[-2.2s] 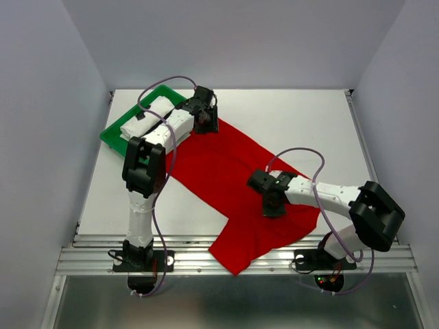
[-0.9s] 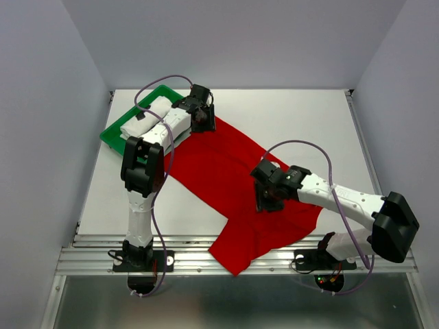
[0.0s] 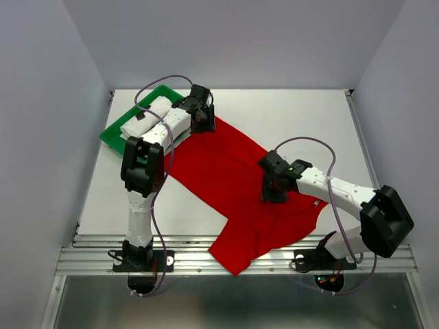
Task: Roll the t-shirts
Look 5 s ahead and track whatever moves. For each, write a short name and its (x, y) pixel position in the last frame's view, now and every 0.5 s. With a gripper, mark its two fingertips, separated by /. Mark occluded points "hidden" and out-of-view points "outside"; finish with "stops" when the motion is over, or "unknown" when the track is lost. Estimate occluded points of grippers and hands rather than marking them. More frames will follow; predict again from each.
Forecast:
red t-shirt: (245, 193) (245, 193) (248, 192) (263, 180) (271, 172) (273, 169) stops
robot's left gripper: (204, 133)/(214, 132) (208, 133)/(217, 132) (211, 142)/(219, 142) (213, 138)/(222, 138) (219, 133)/(228, 133) (203, 145)/(213, 145) (200, 153)/(209, 152) stops
robot's right gripper: (264, 200)/(272, 201) (303, 183)/(311, 188) (320, 189)/(327, 194) (327, 166)/(334, 171) (331, 142)/(339, 147) (275, 164)/(286, 167) (276, 183)/(286, 186) (287, 181)/(297, 184) (297, 177)/(305, 179) (303, 177)/(303, 177) (297, 175)/(297, 175)

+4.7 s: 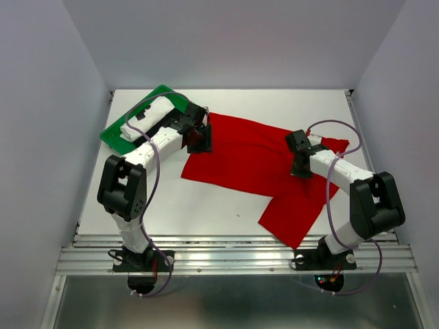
robot's right gripper: (302, 176)/(302, 176) (295, 176)/(295, 176) (296, 175)/(296, 175) (286, 174)/(291, 176) (300, 174)/(309, 178) (309, 185)/(316, 189) (318, 183)/(318, 183) (307, 181)/(316, 186) (312, 186)/(312, 186) (315, 182)/(322, 186) (318, 170)/(324, 173)

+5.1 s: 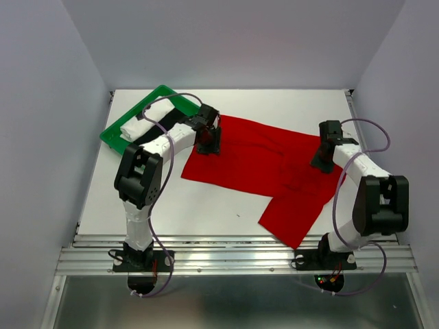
red t-shirt: (273, 169) (272, 165) (271, 159) (271, 159) (271, 159) (271, 159) (271, 159) (270, 158) (269, 157) (266, 159) (262, 163)
robot's left gripper: (209, 154)/(218, 155) (204, 151)/(213, 151) (200, 144)/(209, 144) (174, 166)/(183, 163) (179, 168)/(188, 165) (189, 166)/(189, 166) (189, 166)/(189, 166) (189, 167)/(189, 167) (188, 165)/(188, 165) (183, 174)/(183, 174) (180, 181)/(180, 181)
robot's right gripper: (316, 168)/(322, 171) (312, 163)/(316, 165) (311, 152)/(322, 158) (308, 163)/(322, 172) (298, 176)/(313, 185) (275, 204)/(292, 211) (287, 222)/(301, 231) (295, 222)/(299, 225) (294, 216)/(294, 216) (293, 208)/(293, 208) (299, 210)/(299, 210)

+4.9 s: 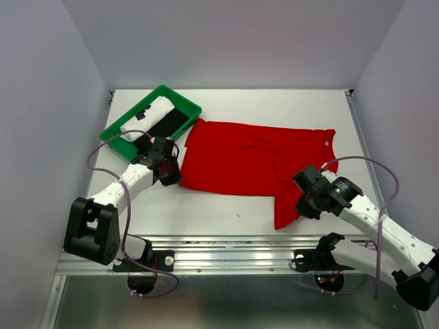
red t-shirt: (263, 164) (262, 161) (260, 157) (261, 153) stops
robot's left gripper: (180, 181)/(180, 181) (183, 171)/(183, 171) (185, 159)/(185, 159) (183, 155)/(183, 155) (185, 148)/(185, 148) (185, 146)/(185, 146) (181, 144)/(190, 141) (202, 144)/(211, 144) (201, 150)/(210, 149) stops
robot's right gripper: (299, 212)/(299, 212) (303, 189)/(303, 189) (313, 166)/(313, 166) (311, 149)/(311, 149) (310, 141)/(310, 141) (310, 137)/(310, 137) (301, 129)/(309, 133) (298, 158)/(306, 162) (303, 160)/(310, 165) (303, 160)/(307, 162) (303, 155)/(303, 155)

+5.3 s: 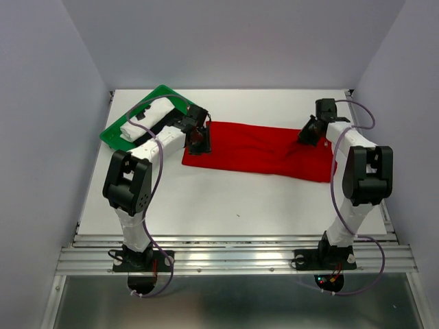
robot's left gripper: (202, 154)/(209, 153) (204, 157)/(212, 156) (207, 159)/(215, 158) (208, 159)/(216, 159) (208, 159)/(216, 158) (208, 159)/(216, 158) (209, 154)/(217, 154) (218, 134)/(225, 134) (213, 139)/(220, 139) (223, 178)/(229, 178) (241, 169)/(248, 169)
robot's right gripper: (297, 141)/(297, 141) (274, 125)/(278, 129) (284, 129)/(289, 132) (283, 135)/(288, 137) (287, 136)/(287, 136) (281, 132)/(281, 132) (281, 129)/(287, 132) (312, 152)/(317, 156) (309, 169)/(314, 173) (300, 127)/(305, 129) (292, 109)/(297, 111)

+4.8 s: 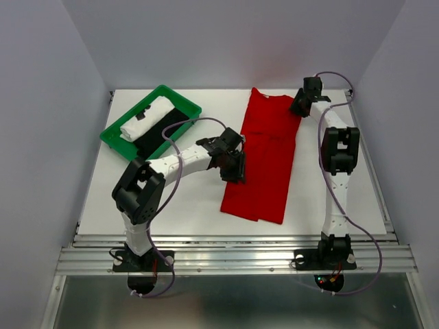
red t-shirt: (264, 158) (264, 158) (264, 158) (264, 158) (264, 158) (264, 157) (265, 154) (267, 150) stops
robot's left gripper: (238, 182)/(245, 182) (239, 166)/(246, 166) (225, 183)/(232, 183) (216, 204)/(226, 204) (220, 206)/(226, 205) (226, 207)/(226, 207) (231, 198)/(231, 198) (234, 190)/(234, 190) (233, 186)/(233, 186) (233, 184)/(233, 184) (225, 174)/(231, 173)
robot's right gripper: (292, 110)/(297, 112) (297, 118)/(303, 121) (286, 183)/(292, 187) (282, 210)/(289, 215) (280, 215)/(286, 219) (282, 220)/(282, 220) (285, 206)/(285, 206) (290, 200)/(290, 200) (291, 198)/(291, 198) (291, 193)/(291, 193) (291, 177)/(298, 180)

